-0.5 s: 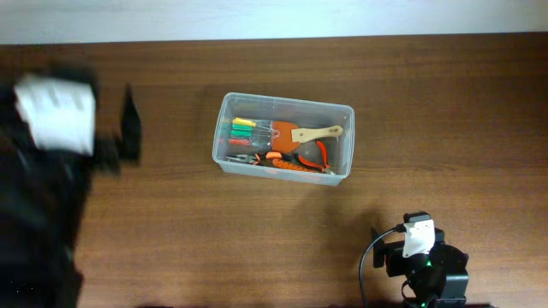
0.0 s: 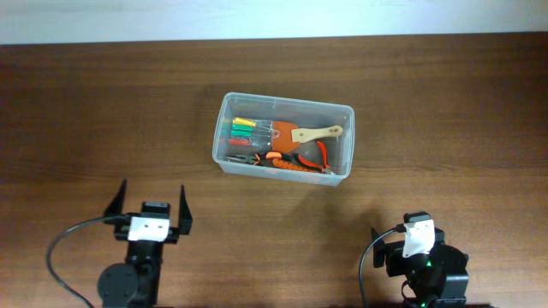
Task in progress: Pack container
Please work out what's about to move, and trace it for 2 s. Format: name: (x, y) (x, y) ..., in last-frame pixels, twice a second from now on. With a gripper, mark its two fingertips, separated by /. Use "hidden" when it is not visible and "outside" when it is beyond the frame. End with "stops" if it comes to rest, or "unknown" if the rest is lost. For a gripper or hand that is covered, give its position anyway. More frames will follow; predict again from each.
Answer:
robot's left gripper: (124, 179)/(178, 184) (145, 190)/(193, 198) stops

